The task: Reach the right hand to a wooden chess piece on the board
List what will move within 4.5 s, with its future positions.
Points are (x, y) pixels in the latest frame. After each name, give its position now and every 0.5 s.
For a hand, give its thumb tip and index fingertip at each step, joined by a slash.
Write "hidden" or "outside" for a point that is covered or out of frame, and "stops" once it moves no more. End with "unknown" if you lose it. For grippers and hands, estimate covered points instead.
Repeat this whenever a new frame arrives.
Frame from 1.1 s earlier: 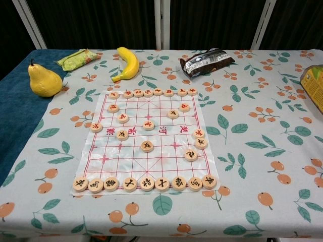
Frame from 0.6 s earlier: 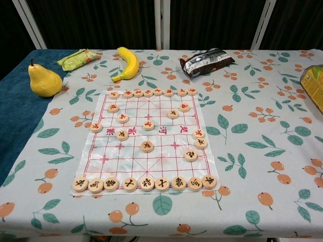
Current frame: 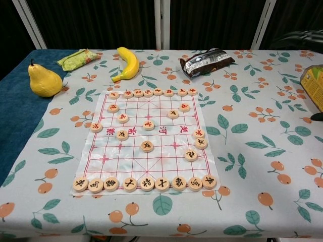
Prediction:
round wooden chess piece with black character: (201, 143) (201, 143) (201, 143) (201, 143) (201, 143) (201, 143) (200, 141) (199, 132) stops
silver and black robot hand: (311, 117)/(272, 46) (253, 140)/(201, 85) (224, 148)/(179, 108) (217, 150)/(184, 122) (209, 149)/(186, 129) (207, 150)/(192, 136) (205, 147)/(195, 136) (203, 138)/(194, 127) (205, 134)/(185, 112) (272, 122)/(245, 72)

